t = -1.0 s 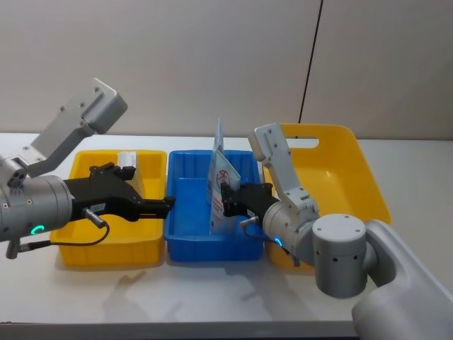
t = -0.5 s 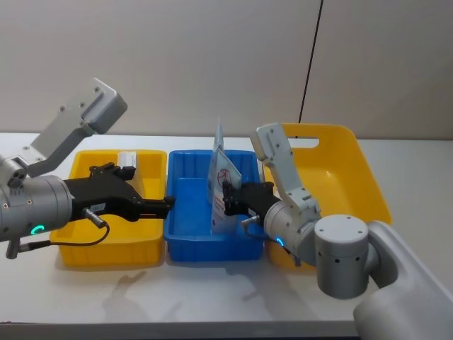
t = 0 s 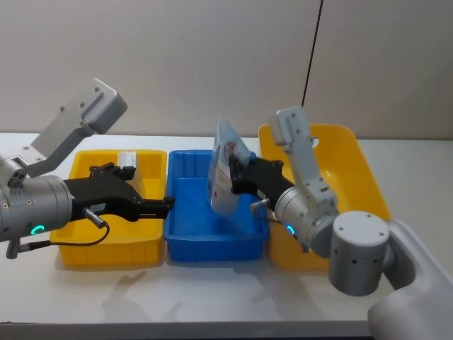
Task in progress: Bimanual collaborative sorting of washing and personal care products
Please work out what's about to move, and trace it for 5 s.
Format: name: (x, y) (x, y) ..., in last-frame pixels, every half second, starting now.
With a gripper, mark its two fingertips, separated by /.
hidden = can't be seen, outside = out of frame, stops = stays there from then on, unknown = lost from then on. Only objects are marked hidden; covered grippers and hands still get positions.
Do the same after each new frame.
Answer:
white and light blue tube: (229, 172) (241, 125) (268, 116) (296, 106) (316, 110) (319, 133) (316, 154) stops
robot's right gripper: (233, 155)/(237, 153) (250, 108)/(254, 107) (282, 72)/(287, 71) (313, 73)/(318, 72) (323, 97)/(328, 96) (322, 110)/(336, 107) (312, 116)/(347, 109) (305, 121)/(347, 112) (290, 141)/(330, 129) (274, 169)/(309, 152) (248, 191)/(277, 169)

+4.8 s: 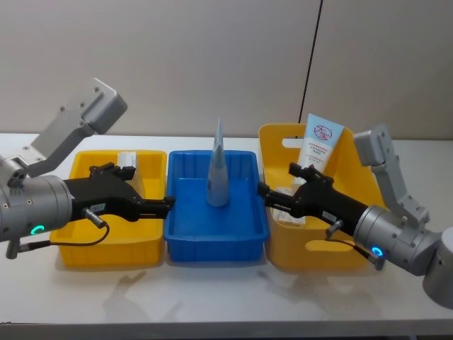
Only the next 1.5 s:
robot's right gripper: (259, 185)/(289, 165) (231, 196)/(258, 170) (220, 200)/(245, 171) (218, 202)/(242, 172)

